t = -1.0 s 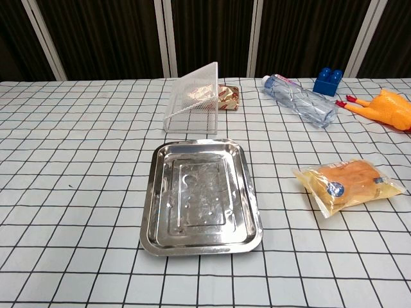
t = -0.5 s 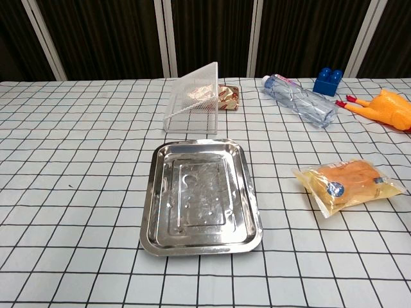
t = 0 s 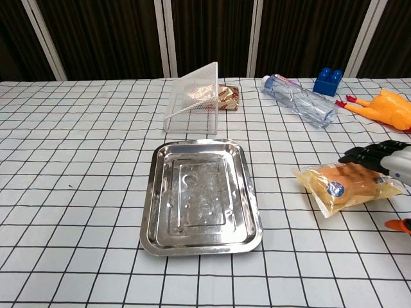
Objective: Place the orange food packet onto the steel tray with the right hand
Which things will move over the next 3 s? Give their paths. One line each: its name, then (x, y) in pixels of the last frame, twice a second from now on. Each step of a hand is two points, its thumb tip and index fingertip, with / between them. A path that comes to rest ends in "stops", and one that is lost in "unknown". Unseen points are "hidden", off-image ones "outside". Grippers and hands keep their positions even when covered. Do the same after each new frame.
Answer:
orange food packet: (347, 185) (347, 185) (348, 190) (283, 180) (215, 185) (206, 183) (207, 182)
five-fingered robot hand: (386, 224)/(339, 160) (366, 215)/(324, 163) (351, 206)/(326, 169) (286, 191)/(264, 158) (226, 196)/(200, 162) (234, 190)/(186, 133) (333, 165)/(293, 93)

